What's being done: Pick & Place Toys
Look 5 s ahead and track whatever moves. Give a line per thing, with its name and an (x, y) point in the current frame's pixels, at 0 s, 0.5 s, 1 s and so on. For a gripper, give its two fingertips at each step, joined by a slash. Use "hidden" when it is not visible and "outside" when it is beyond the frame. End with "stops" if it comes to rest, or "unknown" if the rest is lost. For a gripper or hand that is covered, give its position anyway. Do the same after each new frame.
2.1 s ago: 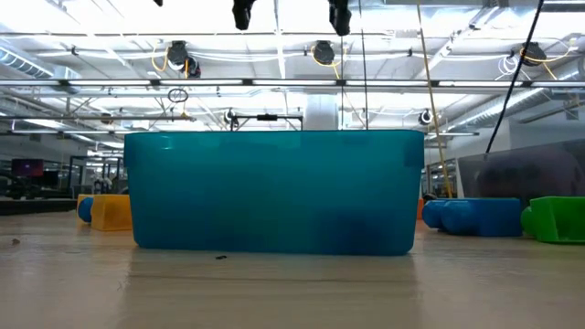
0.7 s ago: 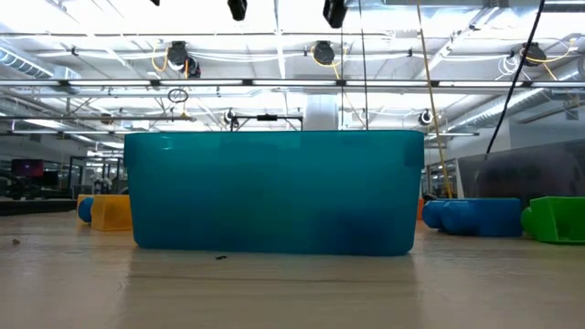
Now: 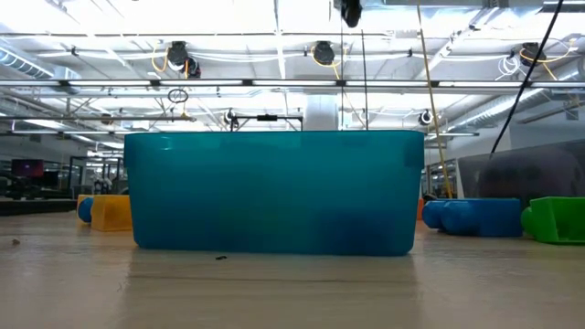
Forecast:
robot's left gripper: outside outside outside outside outside outside outside outside outside (42, 73)/(54, 64) (53, 84)/(63, 76)
robot's right gripper: outside outside/(306, 6) (311, 7)/(311, 34) (318, 4)/(315, 30) (316, 9)/(313, 34) (315, 10)/(313, 35) (315, 11)/(314, 34) (315, 12)/(314, 33) (315, 11)/(313, 32) outside/(306, 2) outside/(306, 1)

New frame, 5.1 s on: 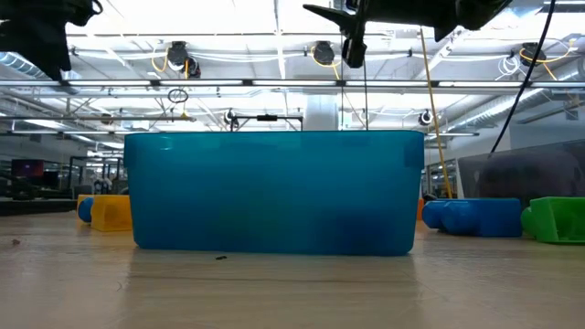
yellow toy block: (95, 206) (95, 206) (95, 206) (96, 205) (97, 204) (98, 202) (137, 149) (186, 82) (215, 42) hidden hidden
robot's left gripper: (58, 83)/(67, 75) (82, 127)/(90, 118) (96, 167)/(106, 159) (93, 191)/(104, 184) (93, 202)/(105, 194) (96, 197)/(106, 187) (103, 182)/(103, 181) (169, 96)/(169, 95) (233, 6)/(233, 4) outside outside
robot's right gripper: outside/(306, 2) outside/(306, 2) outside/(306, 1) outside/(306, 1) outside/(306, 2) outside/(306, 4) outside/(306, 4) outside/(306, 2) outside outside outside

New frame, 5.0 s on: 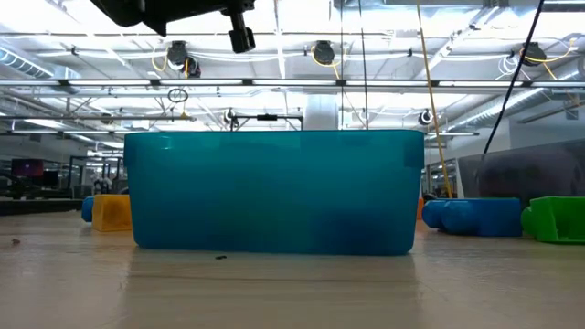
yellow toy block: hidden hidden hidden hidden hidden hidden (314, 18) (313, 117) hidden hidden hidden
robot's right gripper: outside outside outside outside outside outside (307, 12)/(299, 35) (309, 142)/(300, 154) (305, 141)/(292, 159) (288, 23)/(281, 53) outside

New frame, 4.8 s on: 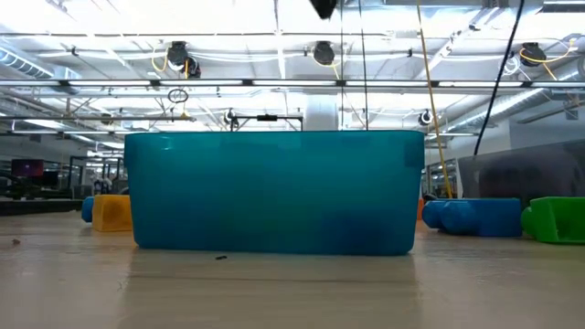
robot's left gripper: outside outside outside outside (155, 72)/(164, 53) (139, 114)/(156, 103) (134, 154)/(154, 149) (133, 178)/(153, 177) (147, 170)/(147, 166) (140, 171)/(159, 170) (141, 190)/(164, 189)

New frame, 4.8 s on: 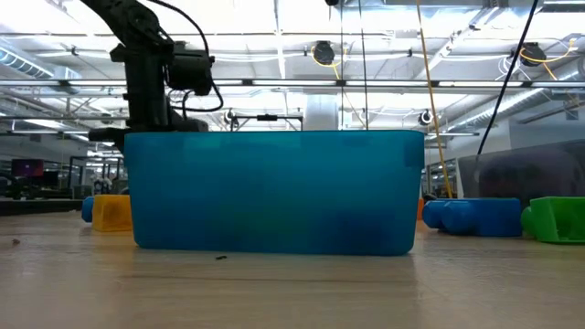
robot's left gripper: (144, 184)/(165, 182) (132, 191)/(165, 190) (129, 206)/(169, 206) (135, 214)/(158, 214) (124, 168)/(140, 166) (212, 22)/(215, 1) outside outside outside outside outside

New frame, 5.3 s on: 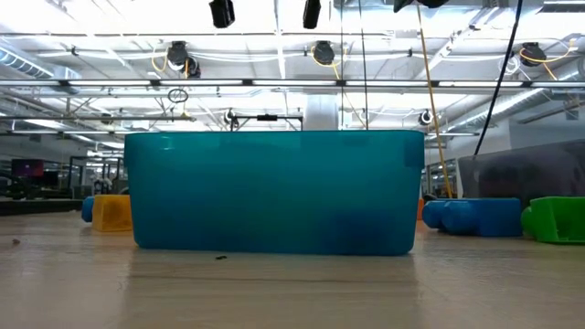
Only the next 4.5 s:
green toy block: hidden hidden (366, 2) (360, 24) (349, 68) hidden hidden hidden hidden hidden
robot's left gripper: outside outside outside (197, 56)/(205, 39) (196, 111)/(211, 100) (201, 156)/(209, 152) (201, 182)/(201, 184) (214, 182)/(213, 183) (204, 195)/(199, 200) (197, 209)/(193, 213)
robot's right gripper: outside outside outside outside/(334, 18) (327, 78)/(315, 102) (310, 91)/(302, 115) (309, 76)/(298, 115) outside/(271, 26) outside outside/(275, 2)

